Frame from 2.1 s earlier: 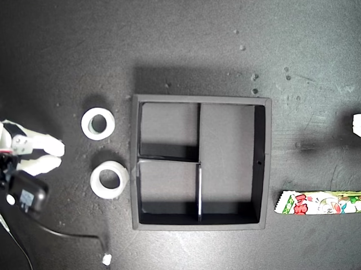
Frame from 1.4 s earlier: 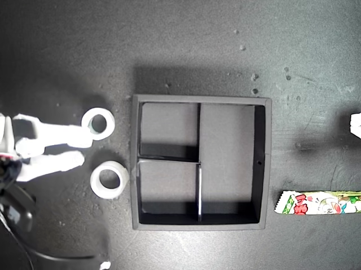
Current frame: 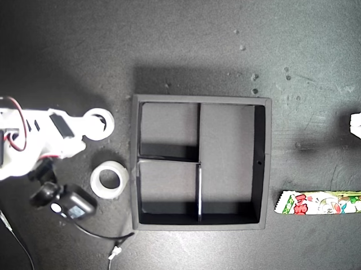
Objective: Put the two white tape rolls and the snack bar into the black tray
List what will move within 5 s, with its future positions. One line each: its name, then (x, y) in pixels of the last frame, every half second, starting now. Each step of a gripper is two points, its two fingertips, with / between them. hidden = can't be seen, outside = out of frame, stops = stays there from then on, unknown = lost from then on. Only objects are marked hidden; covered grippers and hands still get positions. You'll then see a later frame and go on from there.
small white tape roll: (98, 124) (114, 130) (130, 137) (146, 147) (159, 171) (173, 196) (179, 193) stops
green wrapped snack bar: (327, 202) (327, 202) (327, 202) (327, 202) (327, 202) (327, 202) (327, 202) (329, 207) (334, 205) (324, 193) (306, 174)
robot's left gripper: (87, 143)/(96, 133) (89, 136)/(91, 135) (103, 143)/(105, 142) (143, 165)/(145, 164) (148, 196)/(150, 195) (165, 205)/(167, 204) (174, 210)/(183, 204) (163, 215)/(176, 206) (141, 204)/(149, 197) (86, 205)/(96, 195) (88, 209)/(98, 200)
robot's right gripper: (354, 128)/(354, 128) (343, 133)/(343, 133) (337, 178)/(337, 178) (359, 214)/(357, 195) (321, 239)/(315, 218) (331, 231)/(324, 209) (339, 230)/(332, 207) (339, 224)/(335, 210) (335, 217)/(335, 215) (322, 203)/(322, 201) (303, 182)/(304, 181)

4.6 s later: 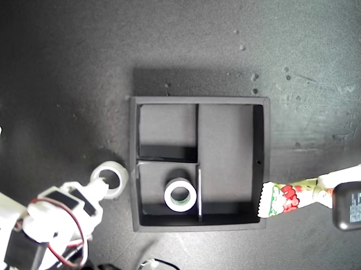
large white tape roll: (109, 180) (109, 180) (109, 180) (107, 178) (111, 172) (142, 152) (165, 139) (173, 137) stops
green wrapped snack bar: (322, 190) (300, 176) (278, 184) (273, 185) (260, 161) (239, 153) (228, 154) stops
robot's left gripper: (85, 203)/(95, 193) (91, 212)/(101, 203) (92, 206)/(102, 197) (98, 193)/(107, 182) (98, 185)/(99, 183) (137, 167)/(138, 166) (156, 147)/(159, 145) (141, 142)/(149, 133) (47, 142)/(47, 142) (58, 154)/(58, 154) (58, 150)/(58, 150)
robot's right gripper: (320, 199)/(320, 197) (301, 182)/(301, 180) (274, 195)/(273, 194) (270, 199)/(269, 198) (254, 157)/(253, 156) (259, 156)/(241, 141) (277, 194)/(275, 190) (323, 189)/(323, 189) outside (341, 146)/(341, 146) (346, 143)/(346, 143)

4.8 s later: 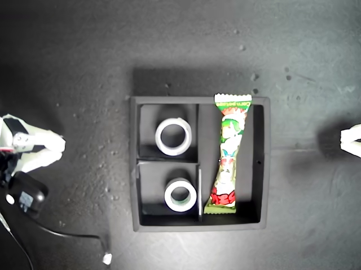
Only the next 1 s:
robot's left gripper: (60, 151)/(60, 151) (49, 151)/(51, 144) (47, 151)/(51, 144)
robot's right gripper: (342, 144)/(342, 144) (354, 139)/(354, 139) outside

